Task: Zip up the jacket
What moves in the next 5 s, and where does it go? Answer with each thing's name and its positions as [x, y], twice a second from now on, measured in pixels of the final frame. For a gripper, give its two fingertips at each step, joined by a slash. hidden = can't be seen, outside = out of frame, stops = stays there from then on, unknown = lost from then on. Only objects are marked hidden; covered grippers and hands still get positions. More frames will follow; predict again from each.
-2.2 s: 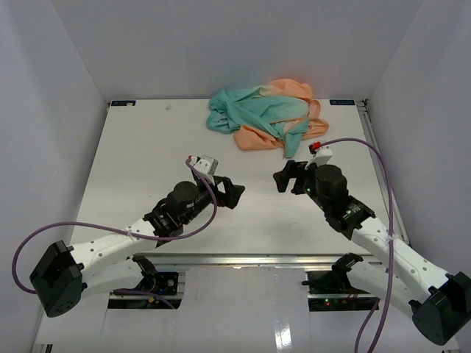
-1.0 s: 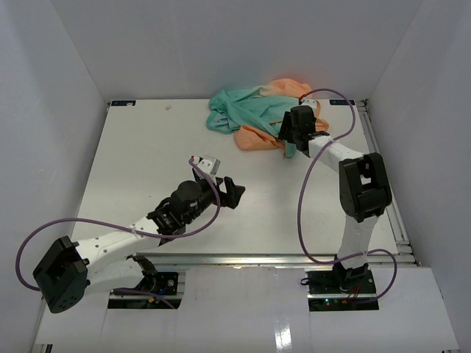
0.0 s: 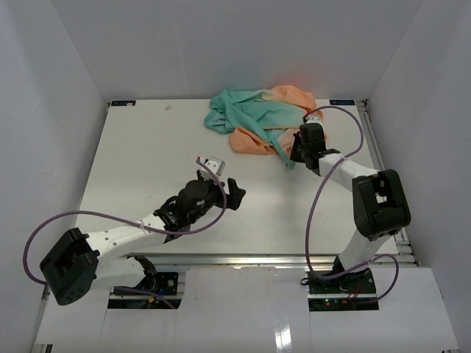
teal and orange jacket: [264, 120] [269, 138] [274, 146] [274, 146] [274, 146] [271, 149] stops
robot's left gripper: [225, 183]/[244, 190] [219, 163]/[239, 163] [233, 132]/[252, 133] [232, 138]/[232, 138] [222, 151]/[222, 151] [230, 203]/[231, 203] [227, 167]/[243, 170] [236, 143]/[251, 148] [238, 138]/[249, 149] [242, 138]/[250, 149] [245, 142]/[245, 142]
robot's right gripper: [293, 154]/[293, 154] [296, 184]/[296, 184] [287, 188]/[287, 188] [285, 189]/[285, 189] [285, 184]/[285, 184] [284, 183]/[284, 183] [287, 188]/[287, 188] [285, 188]/[285, 188] stops

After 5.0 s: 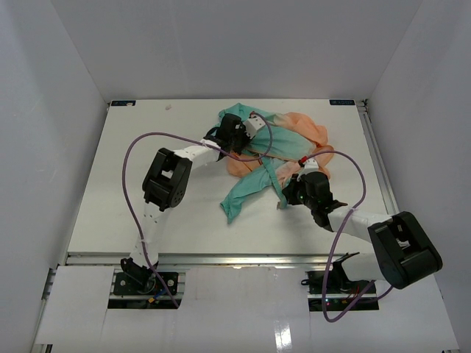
teal and orange jacket: [270, 152] [269, 153] [264, 157] [261, 164] [259, 166] stops
robot's left gripper: [245, 143]/[245, 143] [244, 131]/[244, 131] [236, 199]/[236, 199] [237, 190]/[245, 193] [250, 192]/[255, 196] [260, 201]/[265, 206] [268, 207]/[269, 208] stops
robot's right gripper: [283, 190]/[283, 190] [280, 176]/[280, 176] [279, 184]/[279, 184] [271, 196]/[271, 196] [268, 196]/[268, 196] [264, 195]/[264, 195] [264, 193]/[264, 193] [265, 199]/[270, 197] [265, 200]/[270, 197] [263, 200]/[268, 198] [263, 200]/[263, 200]

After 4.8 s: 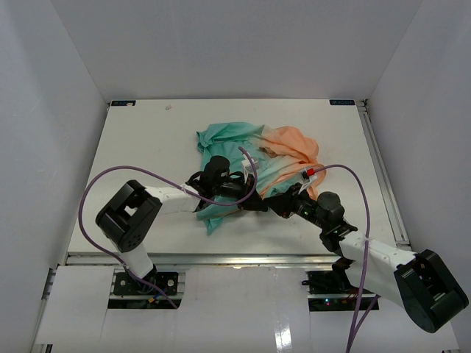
teal and orange jacket: [258, 168] [258, 170] [258, 170] [258, 171] [258, 172] [258, 172] [258, 172] [258, 174] [258, 178] [256, 184] [255, 191]
robot's left gripper: [268, 208]/[268, 208] [260, 202]/[265, 209] [233, 189]/[244, 197] [201, 208]/[213, 218] [198, 209]/[208, 218] [196, 212]/[204, 219] [204, 218]/[204, 218] [222, 202]/[222, 202] [247, 197]/[247, 197] [251, 197]/[251, 197] [251, 197]/[251, 197]

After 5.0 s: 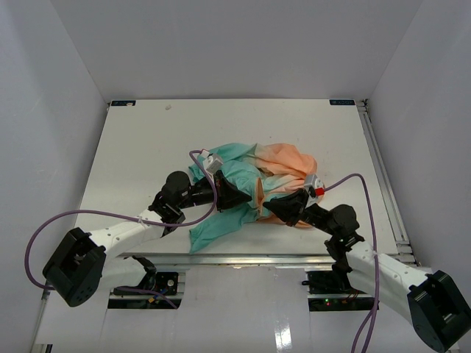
teal and orange jacket: [255, 191] [254, 193] [254, 193] [254, 193] [253, 194] [253, 200] [252, 202] stops

